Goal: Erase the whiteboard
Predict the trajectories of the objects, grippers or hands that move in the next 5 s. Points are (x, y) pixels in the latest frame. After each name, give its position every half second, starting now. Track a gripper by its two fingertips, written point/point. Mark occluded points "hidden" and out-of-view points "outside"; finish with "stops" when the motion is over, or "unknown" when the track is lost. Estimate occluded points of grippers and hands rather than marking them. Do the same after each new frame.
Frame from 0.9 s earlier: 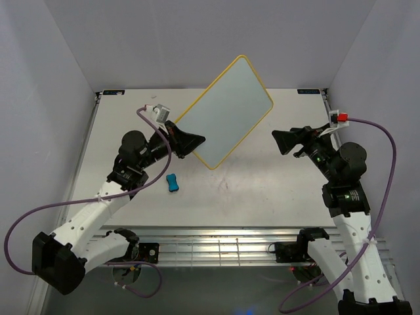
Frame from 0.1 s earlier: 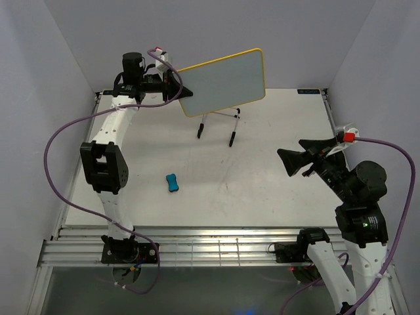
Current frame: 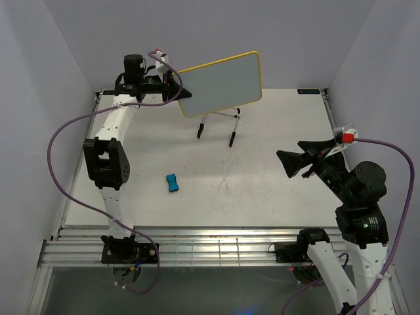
yellow-framed whiteboard: (220, 85) (216, 94) (218, 105) (228, 131) (234, 169) (235, 174) (239, 174) (240, 157) (236, 128) (229, 112) (222, 113)
robot's left gripper: (193, 94)/(193, 95) (189, 100)/(189, 100) (188, 103)/(188, 104) (203, 139)/(203, 140) (205, 166)/(205, 167) (204, 169)/(204, 170) (207, 167)/(206, 169) (194, 127)/(205, 148) (160, 139)/(182, 151) (157, 165)/(178, 173) (158, 165)/(179, 172)
robot's right gripper: (277, 149)/(297, 141) (276, 154)/(296, 146) (263, 142)/(280, 133) (260, 108)/(275, 84) (237, 167)/(243, 145) (237, 170)/(239, 158) (240, 165)/(240, 163) (243, 159)/(243, 158) (237, 124)/(238, 123) (223, 100)/(224, 99) (221, 103)/(221, 102)

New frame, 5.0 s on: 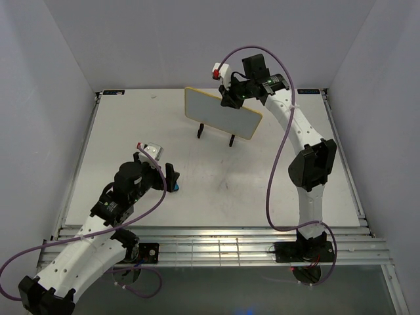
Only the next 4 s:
robot's left gripper: (158, 165)/(179, 172) (160, 166)/(181, 174) (162, 166)/(182, 175) (165, 167)/(184, 176) (167, 168)/(186, 177) (167, 168)/(186, 177) (136, 161)/(159, 159) (105, 148)/(130, 139) (93, 153)/(121, 145)
robot's right gripper: (221, 104)/(221, 103) (220, 109)/(220, 108) (217, 105)/(220, 100) (218, 104)/(225, 90) (219, 100)/(229, 86) (219, 101)/(229, 85) (247, 85)/(270, 77) (286, 147)/(312, 145) (294, 164)/(320, 164)

